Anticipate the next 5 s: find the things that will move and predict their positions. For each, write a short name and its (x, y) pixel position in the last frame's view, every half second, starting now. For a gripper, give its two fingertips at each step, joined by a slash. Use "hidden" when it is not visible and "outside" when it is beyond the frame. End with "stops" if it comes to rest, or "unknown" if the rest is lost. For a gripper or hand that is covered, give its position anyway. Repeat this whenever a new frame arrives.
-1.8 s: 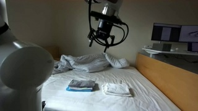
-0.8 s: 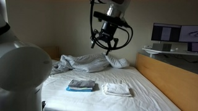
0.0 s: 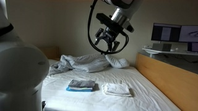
gripper: (105, 55)/(96, 46) (114, 69)/(108, 60) (118, 74)/(113, 66) (119, 75)/(114, 67) (117, 75)/(112, 67) (117, 79)/(112, 71) (119, 83)/(114, 75) (120, 84)/(115, 77) (119, 85)/(114, 77) (117, 85)/(112, 78) (119, 88)/(114, 81)

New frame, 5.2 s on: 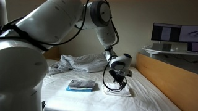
gripper: (120, 89)/(115, 82) (121, 93)/(116, 86) (124, 98)/(119, 91) (119, 97)/(115, 90) (116, 96)/(112, 89) (117, 98)/(112, 91) (116, 96)/(111, 89) (115, 94)/(111, 88) (115, 93)/(111, 86) (111, 96)/(108, 88) (111, 94)/(110, 87)

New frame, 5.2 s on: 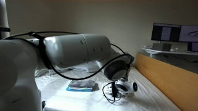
folded white clothes: (116, 90) (117, 90) (117, 89) (118, 88) (122, 87) (129, 90) (141, 95) (152, 101) (157, 105) (154, 106) (159, 108)
gripper: (111, 93)/(111, 87) (111, 92)/(111, 89) (111, 91)/(111, 89) (112, 86)/(111, 83) (115, 82)/(114, 80) (123, 84)/(122, 82) (134, 87)/(133, 85) (145, 98)/(144, 95) (150, 104)/(149, 101) (147, 103)/(147, 101) (151, 106)/(150, 104)

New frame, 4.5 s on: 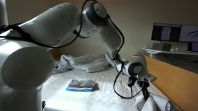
folded white clothes: (154, 105) (158, 108) (161, 109) hidden hidden hidden hidden hidden hidden hidden hidden
gripper: (147, 103)/(147, 101) (150, 106)/(150, 103) outside outside outside outside outside outside outside outside outside/(160, 110)

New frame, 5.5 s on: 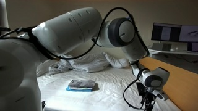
gripper: outside/(142, 105) outside/(133, 104) outside/(134, 105) outside/(128, 104) (125, 107)/(119, 98) (113, 99)/(108, 91) (102, 91)/(97, 84) (95, 87)/(90, 80) (96, 87)/(91, 80) (100, 91)/(95, 83) (97, 87)/(93, 80)

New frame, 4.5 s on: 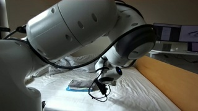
gripper: (100, 91)/(95, 83) (96, 87)/(92, 79) (87, 85)/(83, 78) (80, 85)/(75, 79) (79, 87)/(75, 81) (80, 87)/(77, 80) (82, 88)/(79, 81) (83, 86)/(80, 79) (82, 87)/(80, 83) (81, 86)/(80, 85) (81, 85)/(80, 84)

